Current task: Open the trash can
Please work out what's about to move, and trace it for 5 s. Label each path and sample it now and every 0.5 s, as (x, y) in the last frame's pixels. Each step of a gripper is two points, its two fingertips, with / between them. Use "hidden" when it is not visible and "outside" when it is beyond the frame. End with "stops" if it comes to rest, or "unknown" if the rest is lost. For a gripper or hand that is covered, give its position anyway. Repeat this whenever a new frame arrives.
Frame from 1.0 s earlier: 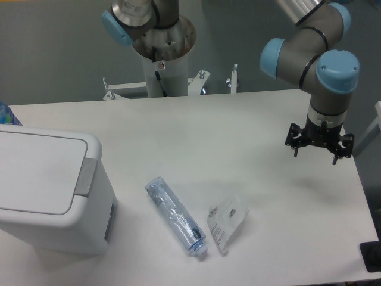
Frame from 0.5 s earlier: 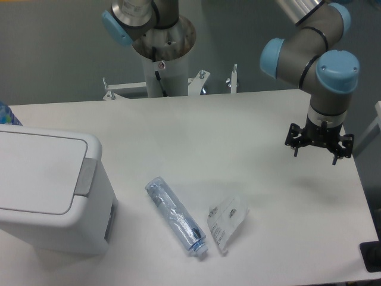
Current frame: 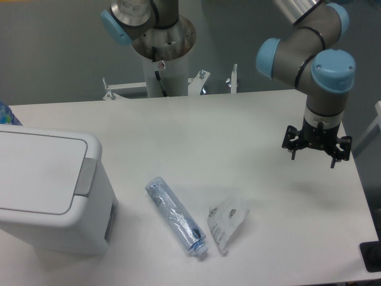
gripper: (335, 165)/(299, 157) (322, 168)/(283, 165) (281, 179)/(241, 179) (235, 193)/(188, 196) (169, 187)/(119, 186) (155, 182)/(107, 179) (148, 184)/(102, 181) (150, 187)/(104, 184) (144, 188)/(98, 184) stops

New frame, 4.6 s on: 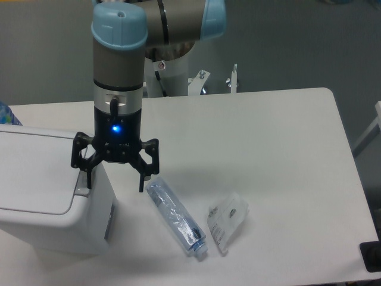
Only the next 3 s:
gripper: (142, 188)/(96, 184) (142, 189)/(97, 186) (141, 188)/(95, 185) (211, 184)/(165, 185) (297, 175)/(256, 175) (315, 170)/(277, 168) (310, 171)/(274, 164)

